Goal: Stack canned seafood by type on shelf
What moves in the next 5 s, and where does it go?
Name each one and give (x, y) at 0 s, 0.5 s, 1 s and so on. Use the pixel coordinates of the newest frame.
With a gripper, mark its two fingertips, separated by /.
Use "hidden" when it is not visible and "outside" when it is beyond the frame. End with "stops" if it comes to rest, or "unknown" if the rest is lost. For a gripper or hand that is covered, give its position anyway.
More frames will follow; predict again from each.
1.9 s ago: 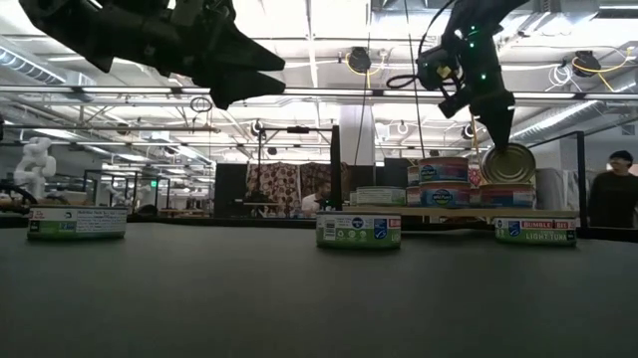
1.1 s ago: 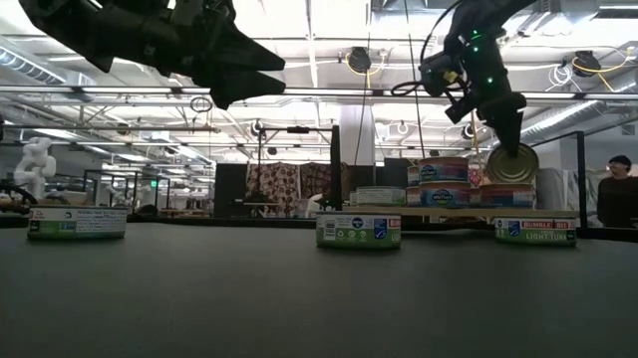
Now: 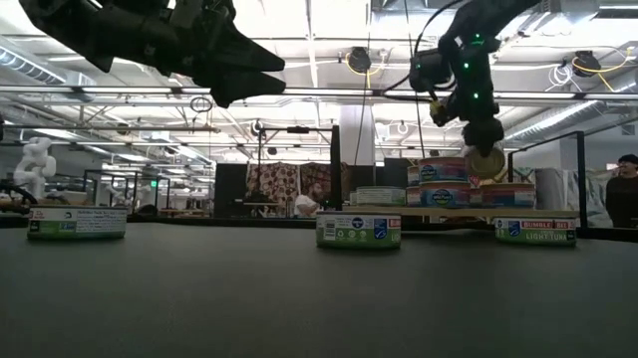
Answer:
blue and red tuna can: (484, 160) (485, 165) (486, 171) (487, 175) stops
left gripper: (284, 65)/(285, 87) (284, 65)/(285, 87) (284, 65)/(285, 87) (284, 65)/(285, 87) (284, 65)/(285, 87) (284, 65)/(285, 87) (284, 54)/(286, 79) (283, 28)/(288, 58) (270, 13)/(285, 48) (248, 4)/(277, 34) (265, 7)/(297, 33)
right gripper: (485, 156)/(482, 158) (486, 165)/(483, 166) (487, 174)/(483, 174) (491, 181)/(485, 181) (494, 179)/(488, 177) (491, 164)/(487, 164) (502, 143)/(500, 142) (527, 110)/(532, 105) outside outside outside

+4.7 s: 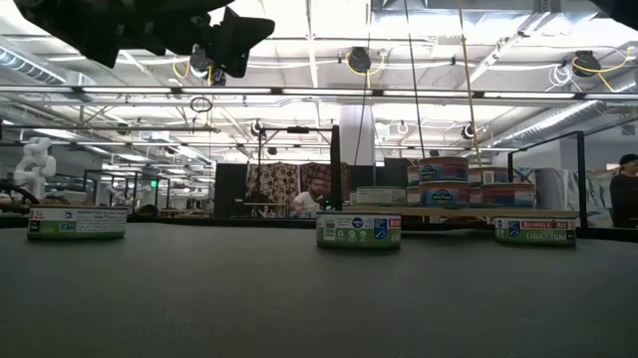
left gripper: (239, 0)/(274, 26) (282, 11)/(312, 38) (324, 22)/(349, 50) (347, 30)/(369, 59) (357, 34)/(378, 65) (367, 39)/(386, 71) (442, 83)/(450, 111) (533, 137)/(527, 157) (610, 183)/(590, 187) (622, 198)/(604, 196) (636, 241)/(619, 226)

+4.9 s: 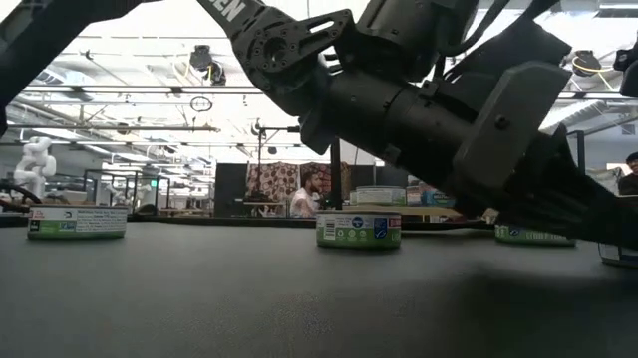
blue and red tuna can: (622, 231) (619, 231) (615, 232) (613, 230) (611, 227) (606, 216) (594, 193) (583, 170) (604, 209) (616, 232) (616, 232)
left gripper: (636, 239)/(620, 225) (632, 249)/(613, 233) (626, 260)/(606, 242) (623, 264)/(602, 246) (622, 264)/(599, 246) (612, 263)/(589, 245) (589, 261)/(566, 243) (567, 259)/(543, 242) (519, 240)/(502, 230) (482, 188)/(468, 187) (420, 93)/(409, 98)
right gripper: outside outside outside outside outside outside outside (583, 111)/(613, 114) (575, 120)/(592, 119) outside outside

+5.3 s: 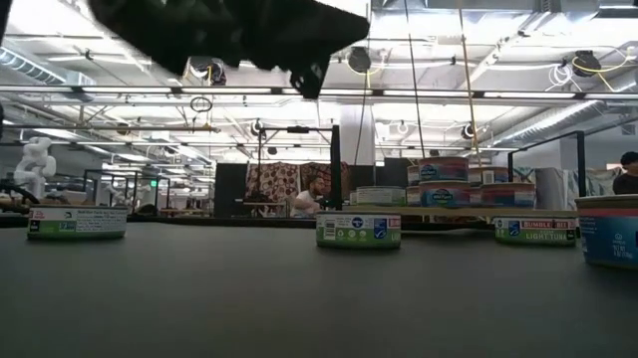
blue and red tuna can: (616, 232) (616, 232) (614, 232) (606, 207) (597, 178) (617, 186) hidden hidden hidden hidden hidden
left gripper: (368, 27)/(361, 34) (552, 142)/(533, 149) (636, 201)/(623, 202) (636, 241)/(611, 230) (628, 257)/(595, 241) (592, 246)/(567, 236) (572, 237)/(553, 232) (524, 187)/(511, 187) (410, 104)/(400, 108) (322, 52)/(313, 57) (251, 10)/(243, 16)
right gripper: outside outside outside (626, 144)/(636, 144) (596, 126)/(615, 126) (597, 126)/(616, 126) (599, 124)/(613, 123) outside outside outside outside

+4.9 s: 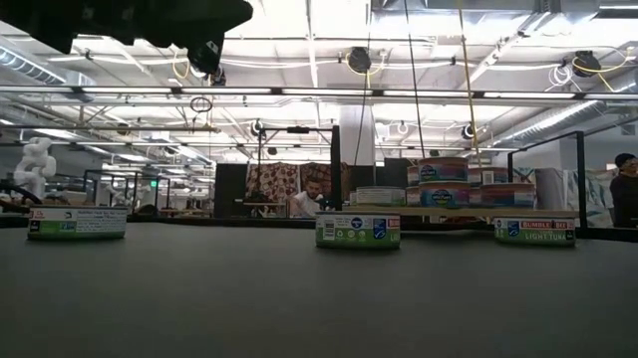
blue and red tuna can: hidden hidden hidden hidden hidden (416, 86) (435, 99) (466, 121) (498, 142) (508, 156) (505, 163)
left gripper: (251, 10)/(243, 16) (251, 10)/(243, 16) (251, 10)/(243, 16) (251, 11)/(243, 17) (250, 15)/(243, 22) (250, 20)/(242, 27) (250, 25)/(243, 31) (251, 29)/(244, 36) (253, 34)/(246, 40) (253, 37)/(246, 43) (252, 39)/(245, 45)
right gripper: outside outside outside outside outside (415, 82)/(431, 86) (434, 97)/(448, 99) (466, 123)/(476, 122) (499, 149)/(504, 145) (509, 164)/(513, 160) (505, 173)/(510, 168)

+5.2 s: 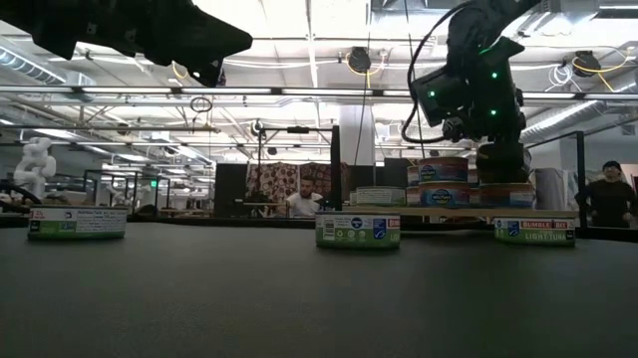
left gripper: (251, 40)/(244, 46) (251, 41)/(244, 47) (251, 41)/(244, 47) (250, 43)/(243, 49) (250, 45)/(243, 51) (249, 50)/(242, 56) (249, 51)/(242, 57) (248, 52)/(241, 58) stops
right gripper: (503, 177)/(508, 172) (509, 178)/(511, 173) (509, 176)/(504, 172) (507, 164)/(503, 161) (469, 127)/(480, 122) (446, 102)/(464, 99) (439, 153)/(448, 147) (431, 175)/(448, 169) (429, 181)/(447, 175) stops

